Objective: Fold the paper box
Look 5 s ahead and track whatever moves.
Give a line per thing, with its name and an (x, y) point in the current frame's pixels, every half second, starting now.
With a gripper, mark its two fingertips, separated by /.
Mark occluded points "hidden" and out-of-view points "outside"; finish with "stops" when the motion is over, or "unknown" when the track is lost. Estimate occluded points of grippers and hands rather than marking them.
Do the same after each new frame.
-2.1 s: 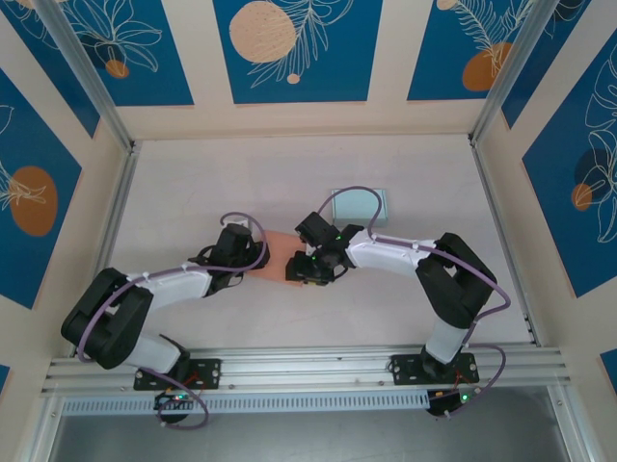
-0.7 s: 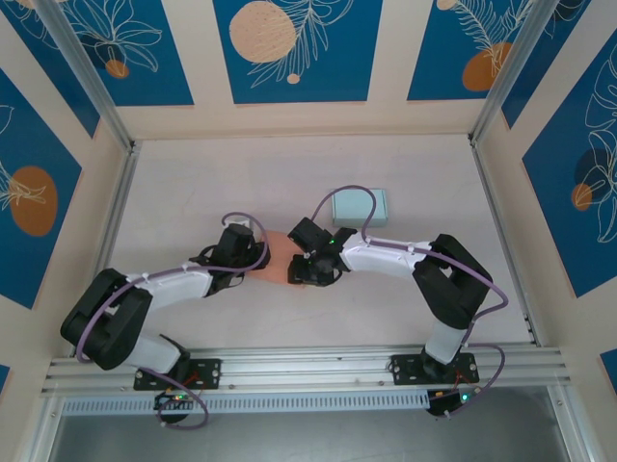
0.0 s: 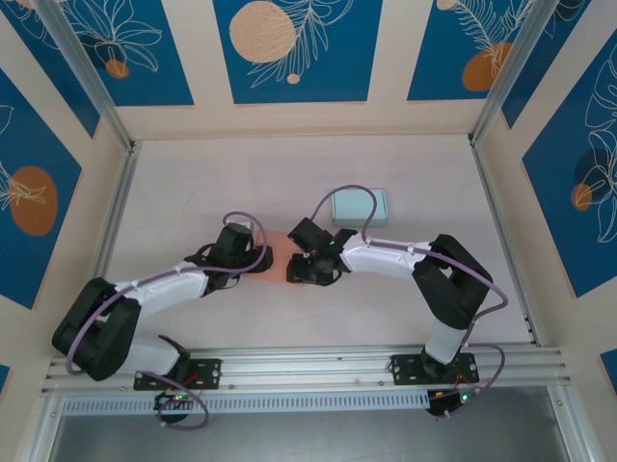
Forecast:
salmon pink paper box: (280, 258) (281, 257) (285, 254) (284, 251) (282, 250) (281, 249) (283, 245) (293, 241) (303, 242) (311, 243) (311, 242)
robot's left gripper: (246, 255)/(267, 254) (238, 261)/(264, 265) (245, 252)/(263, 255) (238, 245)/(264, 250) (242, 233)/(262, 233) (254, 237)/(264, 236) (257, 233)/(263, 232) (243, 211)/(266, 219) (287, 246)/(295, 284) (293, 236)/(298, 263) (293, 241)/(295, 257)
robot's right gripper: (293, 278)/(306, 278) (294, 275)/(307, 276) (293, 273)/(306, 273) (292, 271)/(314, 272) (303, 255)/(329, 263) (294, 246)/(315, 259) (290, 243)/(302, 252) (304, 242)/(312, 250) (325, 235)/(332, 248) (325, 240)/(332, 254) (325, 231)/(336, 254)

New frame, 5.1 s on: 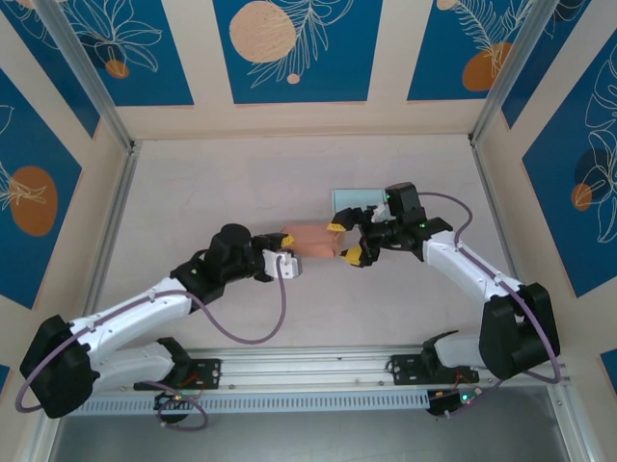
salmon pink paper box: (310, 242) (302, 244) (299, 249) (296, 254) (293, 259) (294, 257) (294, 256) (294, 256) (290, 255) (285, 254) (284, 252)
robot's left gripper: (293, 242)/(295, 256) (286, 242)/(286, 254) (285, 255)/(284, 266) (286, 252)/(286, 266) (286, 248)/(286, 265) (288, 246)/(288, 264) (287, 246)/(286, 265) (287, 247)/(286, 266) (287, 246)/(286, 266) (290, 239)/(290, 259) (285, 232)/(288, 263)
robot's right gripper: (329, 228)/(340, 252) (349, 219)/(365, 238) (332, 237)/(353, 239) (323, 245)/(341, 242) (321, 246)/(335, 243) (321, 245)/(331, 243) (319, 225)/(332, 222) (315, 229)/(324, 225) (316, 233)/(324, 230) (317, 236)/(318, 236) (317, 237)/(317, 237)

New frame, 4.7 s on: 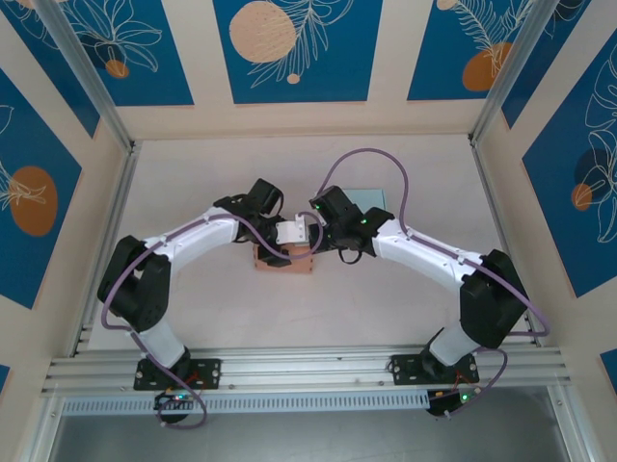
robot's left gripper: (290, 241)/(291, 260) (274, 221)/(282, 255) (244, 215)/(256, 233) (243, 211)/(253, 228) (248, 219)/(254, 227) (251, 223)/(252, 225) (252, 224)/(252, 224) (254, 228)/(254, 228) (256, 231)/(256, 231) (252, 243)/(252, 243) (252, 237)/(252, 237)
robot's right gripper: (315, 237)/(316, 237) (317, 238)/(317, 238) (315, 239)/(315, 239) (312, 237)/(313, 237) (311, 238)/(312, 237) (311, 237)/(311, 237) (310, 235)/(310, 235) (310, 234)/(311, 234) (312, 233)/(313, 233) (308, 236)/(309, 236) (308, 227)/(308, 227)

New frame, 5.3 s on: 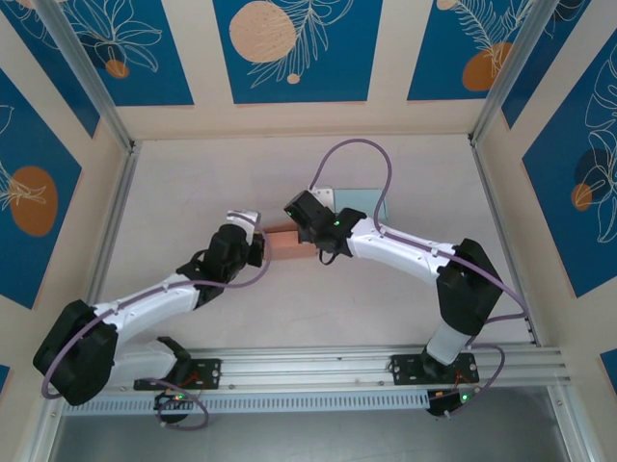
salmon pink paper box: (288, 241) (289, 242) (289, 243) (289, 244) (288, 244) (287, 244) (286, 249) (284, 255) (279, 263) (275, 267) (272, 269)
robot's left gripper: (259, 233)/(259, 233) (260, 233)/(260, 233) (260, 233)/(260, 233) (260, 233)/(260, 233) (260, 233)/(260, 233) (258, 232)/(258, 232) (257, 233)/(257, 233) (256, 237)/(261, 238) (240, 237)/(267, 245) (228, 237)/(262, 239) (229, 254)/(260, 253)
robot's right gripper: (315, 223)/(315, 223) (315, 223)/(316, 223) (316, 226)/(317, 226) (316, 226)/(317, 226) (316, 226)/(317, 226) (313, 226)/(314, 226) (313, 232)/(314, 232) (314, 239)/(315, 239) (305, 243)/(306, 243) (303, 247)/(304, 246) (299, 251)/(299, 251)

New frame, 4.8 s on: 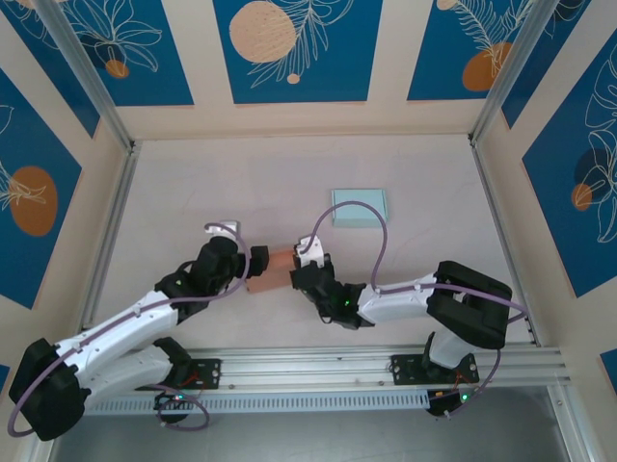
robot's left gripper: (228, 248)/(261, 248) (233, 257)/(262, 254) (235, 256)/(263, 253) (236, 255)/(264, 251) (236, 256)/(264, 252) (236, 256)/(264, 252) (237, 256)/(264, 253) (224, 256)/(251, 250) (233, 264)/(242, 260) (236, 264)/(241, 262) (235, 278)/(239, 276)
robot's right gripper: (300, 250)/(301, 250) (297, 253)/(300, 252) (293, 266)/(309, 258) (294, 252)/(318, 246) (307, 241)/(331, 244) (294, 255)/(311, 258) (295, 258)/(304, 261) (294, 258)/(303, 261) (294, 257)/(302, 260) (292, 260)/(299, 261) (294, 273)/(301, 273)

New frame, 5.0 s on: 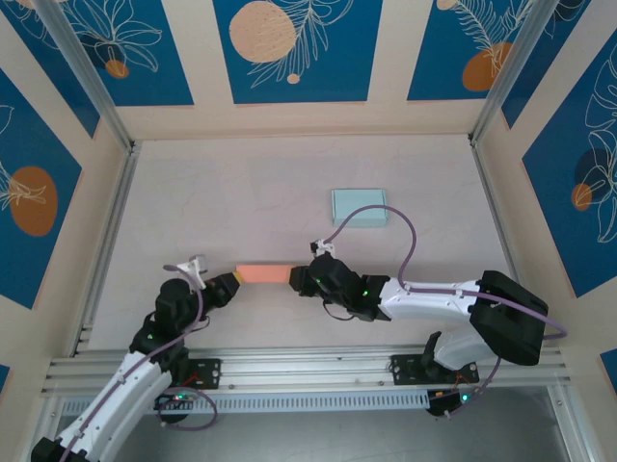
salmon pink paper box: (266, 273) (270, 259) (270, 255) (270, 240) (269, 231) (275, 208) (278, 199) (277, 198) (280, 196) (283, 196) (285, 197)
robot's left gripper: (235, 278)/(239, 276) (235, 295)/(240, 292) (239, 293)/(245, 291) (246, 281)/(252, 279) (245, 279)/(252, 277) (223, 208)/(230, 205) (217, 175)/(228, 170) (245, 179)/(259, 172) (258, 187)/(269, 180) (255, 192)/(265, 185) (260, 199)/(269, 192)
robot's right gripper: (294, 273)/(301, 273) (315, 291)/(323, 291) (295, 284)/(302, 284) (288, 247)/(295, 248) (288, 245)/(294, 246) (301, 228)/(308, 229) (289, 207)/(305, 209) (277, 226)/(299, 229) (290, 215)/(305, 217) (294, 206)/(309, 208) (297, 201)/(313, 203)

